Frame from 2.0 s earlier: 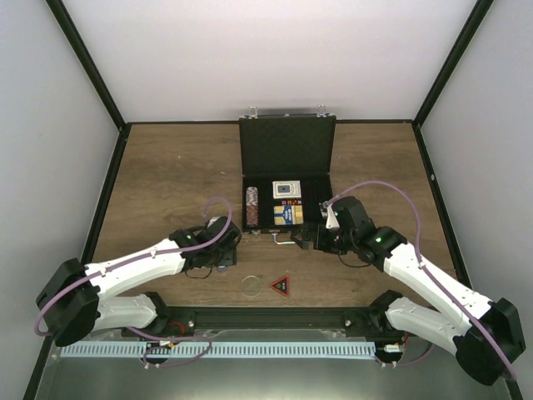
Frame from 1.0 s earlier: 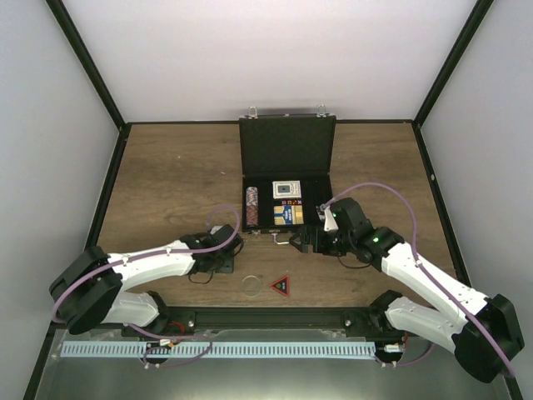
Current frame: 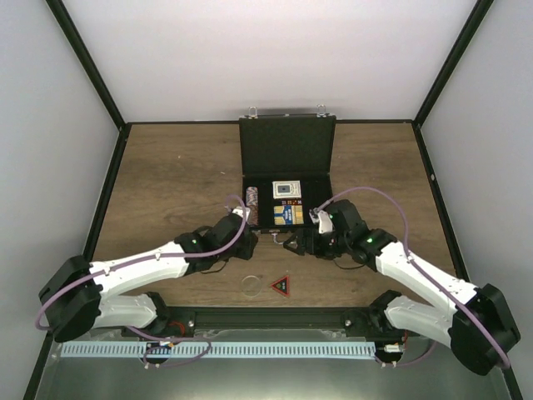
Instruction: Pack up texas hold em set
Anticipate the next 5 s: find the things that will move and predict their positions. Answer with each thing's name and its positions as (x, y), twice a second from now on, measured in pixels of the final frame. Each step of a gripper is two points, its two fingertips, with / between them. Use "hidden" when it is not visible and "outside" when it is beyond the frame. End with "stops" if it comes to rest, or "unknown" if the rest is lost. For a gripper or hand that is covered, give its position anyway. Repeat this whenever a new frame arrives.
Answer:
black poker case: (287, 177) (287, 177) (287, 177) (287, 177) (287, 177) (287, 177) (287, 177) (287, 177) (287, 177) (290, 178) (306, 190)
robot's left gripper: (245, 236)/(257, 240) (265, 242)/(275, 250) (275, 251)/(284, 260) (275, 252)/(284, 261) (273, 253)/(282, 263) (248, 217)/(275, 230) (219, 206)/(244, 205) (228, 205)/(242, 204) (237, 203)/(245, 203) (243, 200)/(245, 200) (265, 201)/(266, 202)
robot's right gripper: (284, 245)/(304, 249) (275, 246)/(287, 250) (269, 248)/(277, 251) (269, 256)/(274, 257) (268, 257)/(272, 258) (274, 225)/(279, 224) (262, 196)/(267, 193) (253, 179)/(257, 175) (251, 182)/(254, 178) (253, 184)/(256, 180) (279, 193)/(283, 189)

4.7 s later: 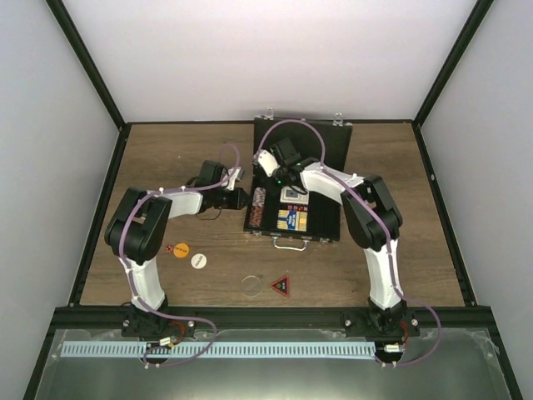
black poker case: (297, 181) (313, 198) (322, 209) stops
robot's left gripper: (249, 199)/(251, 200) (271, 202)/(273, 203) (243, 181)/(254, 183) (206, 190)/(228, 189) (189, 205)/(216, 201) (167, 240)/(194, 226) (160, 246)/(178, 234) (162, 250)/(172, 242) (165, 248)/(173, 242) (167, 247)/(172, 244) (185, 234)/(190, 232)
robot's right gripper: (260, 186)/(264, 182) (287, 197)/(291, 194) (283, 199)/(287, 196) (277, 202)/(288, 194) (274, 198)/(294, 186) (278, 214)/(300, 204) (283, 223)/(305, 216) (283, 226)/(304, 219) stops

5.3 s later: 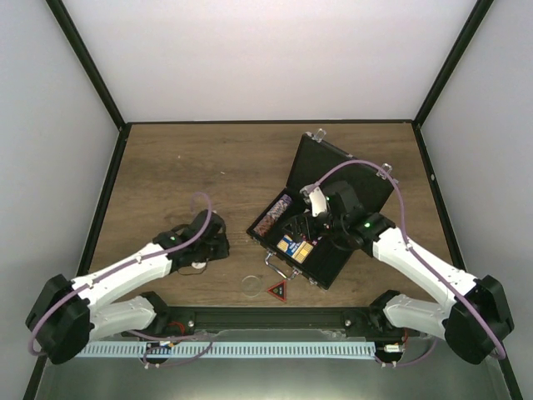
robot's left gripper: (223, 247)/(228, 246) (249, 253)/(254, 254) (248, 260)/(254, 261) (242, 257)/(261, 263) (219, 205)/(246, 204) (162, 185)/(190, 178) (154, 184)/(184, 179) stops
robot's right gripper: (280, 228)/(301, 219) (280, 225)/(300, 217) (280, 227)/(301, 220) (280, 227)/(301, 221) (274, 237)/(297, 236) (240, 261)/(261, 256) (243, 264)/(255, 259) (244, 264)/(251, 261) stops

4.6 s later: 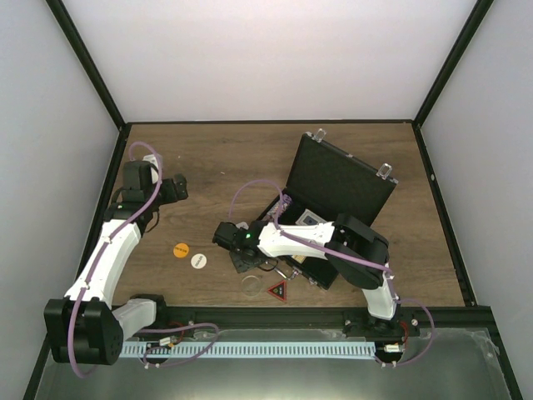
robot's right gripper: (246, 261)/(250, 259) (246, 261)/(250, 260) (252, 237)/(256, 235) (294, 219)/(297, 217) (290, 223)/(293, 221) (292, 228)/(296, 225) (294, 229)/(297, 227) (295, 230)/(298, 227) (294, 231)/(300, 226) (295, 229)/(301, 224) (283, 230)/(295, 222)

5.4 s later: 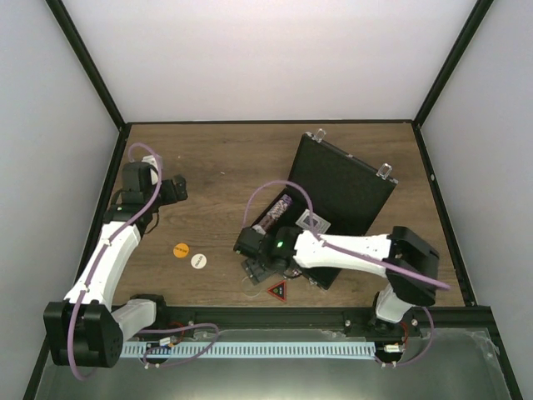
robot's left gripper: (155, 185)/(185, 180) (146, 186)/(177, 180) stops
robot's right gripper: (251, 270)/(274, 257) (218, 270)/(242, 256) (200, 271)/(222, 255) (193, 270)/(211, 254) (192, 268)/(205, 255) (193, 267)/(203, 256) (204, 270)/(214, 260) (225, 267)/(237, 258) (239, 270)/(257, 259) (239, 277)/(259, 265) (237, 273)/(255, 263)

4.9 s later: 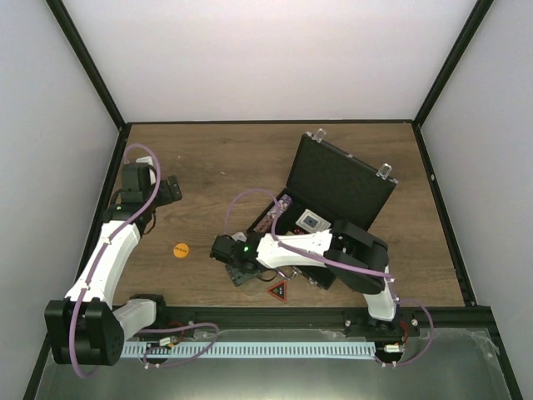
robot's right gripper: (238, 274)/(257, 264) (236, 273)/(250, 265) (240, 273)/(252, 265) (239, 268)/(253, 260) (236, 269)/(253, 259) (232, 268)/(249, 258) (228, 268)/(246, 256) (228, 267)/(243, 257) (231, 267)/(244, 259) (238, 252)/(252, 244) (288, 237)/(303, 234)

